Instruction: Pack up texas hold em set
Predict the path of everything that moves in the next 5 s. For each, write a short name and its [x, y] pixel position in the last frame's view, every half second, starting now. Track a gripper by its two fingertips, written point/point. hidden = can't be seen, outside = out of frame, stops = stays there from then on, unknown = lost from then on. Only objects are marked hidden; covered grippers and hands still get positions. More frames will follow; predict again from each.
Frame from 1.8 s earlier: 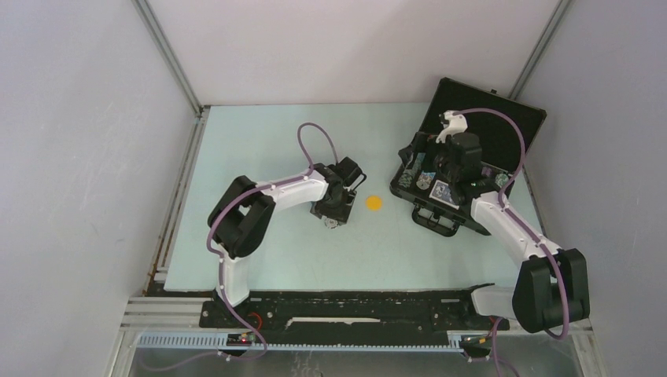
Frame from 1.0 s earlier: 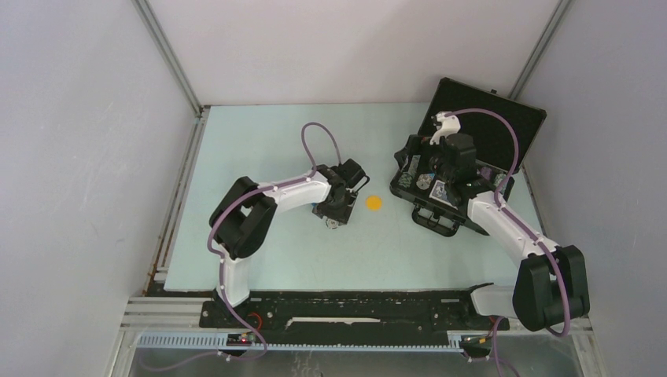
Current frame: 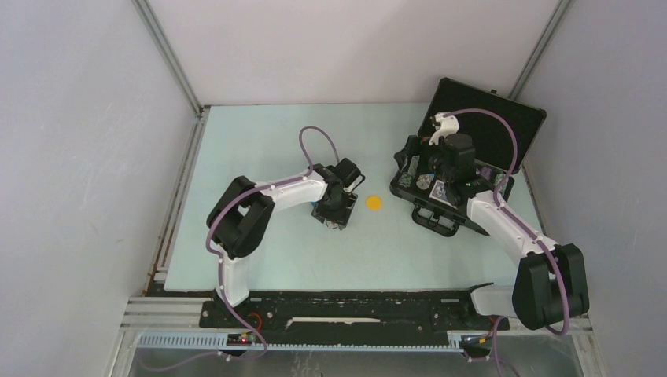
robot's left gripper: [324, 221]/[341, 227] [325, 222]/[336, 226] [325, 222]/[336, 226] [326, 220]/[336, 224] [330, 212]/[339, 217] [327, 188]/[337, 195] [327, 183]/[337, 191] [327, 182]/[337, 189] [326, 182]/[336, 189] [277, 155]/[309, 169] [254, 155]/[287, 163]
robot's right gripper: [396, 155]/[421, 153] [395, 156]/[420, 153] [395, 156]/[420, 153] [395, 156]/[420, 153] [403, 153]/[427, 155] [378, 162]/[394, 162] [342, 181]/[350, 179] [334, 182]/[338, 180] [334, 181]/[334, 181] [365, 174]/[365, 174] [467, 194]/[467, 194]

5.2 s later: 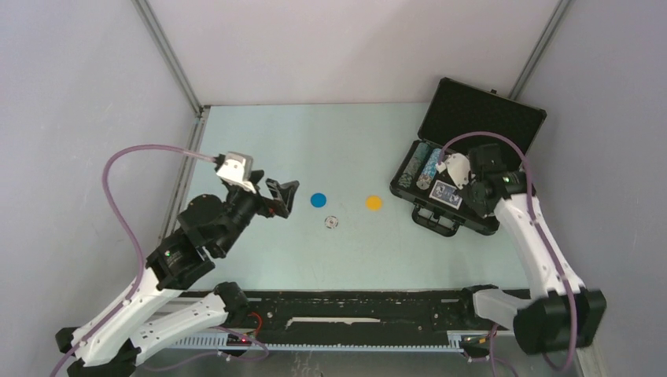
robot's right gripper: [485, 207]/[485, 207] [492, 208]/[492, 208] [487, 210]/[487, 209] [486, 210]/[493, 203] [484, 207]/[494, 198] [476, 216]/[486, 207] [484, 214]/[492, 208] [488, 216]/[499, 206] [487, 219]/[491, 216] stops

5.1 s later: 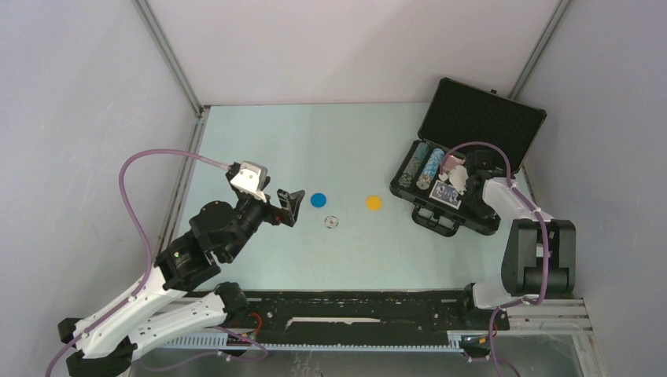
robot's left gripper: [271, 178]/[303, 190] [272, 178]/[303, 190] [272, 178]/[303, 190] [273, 177]/[305, 189] [277, 177]/[310, 189] [277, 174]/[311, 184] [224, 145]/[263, 146] [231, 150]/[269, 152] stops
robot's right gripper: [490, 214]/[491, 213] [493, 213]/[500, 205] [495, 212]/[504, 203] [491, 201]/[508, 186] [414, 209]/[435, 185] [370, 215]/[391, 209] [327, 219]/[352, 213] [324, 222]/[347, 216] [319, 223]/[339, 216] [321, 224]/[338, 218] [324, 223]/[335, 220]

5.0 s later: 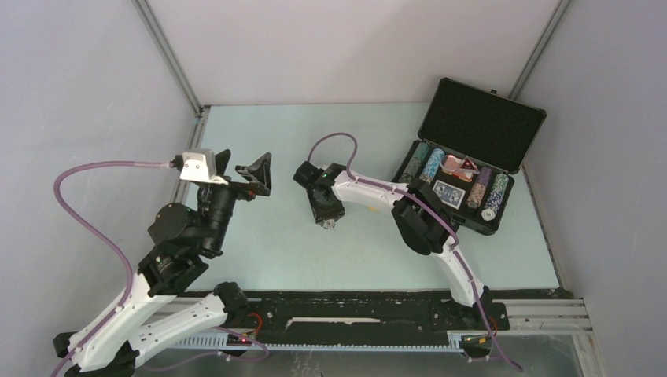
white poker chip: [328, 222] [352, 218] [398, 203] [488, 215] hidden hidden [488, 215] [488, 215] [488, 215] hidden hidden
robot's right gripper: [324, 223]/[335, 220] [340, 220]/[350, 217] [405, 198]/[417, 198] [481, 201]/[491, 208] [487, 205]/[497, 215] [486, 202]/[499, 215] [490, 220]/[490, 220] [488, 218]/[490, 220] [484, 203]/[495, 214] [380, 191]/[404, 188] [361, 210]/[385, 203]

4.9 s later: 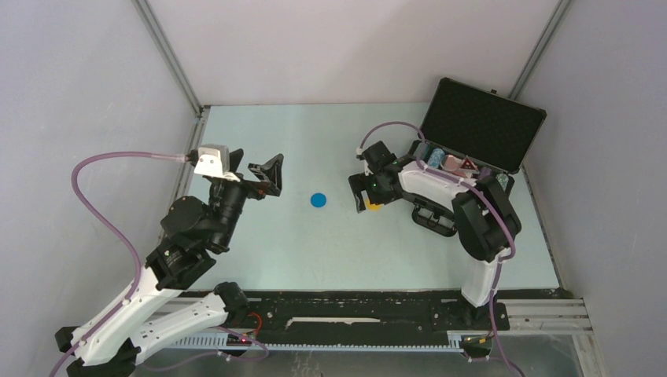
yellow round button: [374, 202] [374, 202] [374, 202] [378, 199] [399, 195] [455, 194] stops
robot's right gripper: [361, 209]/[384, 202] [361, 208]/[384, 201] [366, 205]/[383, 199] [368, 205]/[380, 200] [389, 190]/[403, 186] [449, 191]/[465, 194] [450, 191]/[465, 195] [448, 192]/[465, 196] [411, 180]/[438, 180] [318, 197]/[341, 187] [309, 203]/[330, 192]

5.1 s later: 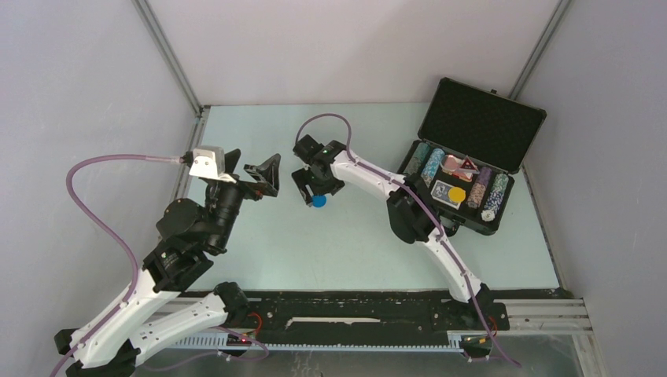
blue round button: [318, 200] [319, 200] [327, 197] [363, 189] [441, 190] stops
robot's left gripper: [241, 149]/[278, 153] [241, 149]/[278, 153] [241, 149]/[278, 153] [241, 149]/[278, 153] [241, 149]/[278, 153] [242, 149]/[279, 153] [243, 149]/[280, 153] [253, 151]/[290, 156] [260, 151]/[296, 157] stops
robot's right gripper: [311, 204]/[331, 194] [311, 204]/[328, 195] [314, 202]/[327, 195] [360, 187]/[374, 181] [431, 179]/[447, 179] [434, 187]/[449, 189] [431, 188]/[450, 189] [446, 162]/[475, 169] [502, 113]/[512, 139] [510, 104]/[506, 123] [509, 103]/[505, 114]

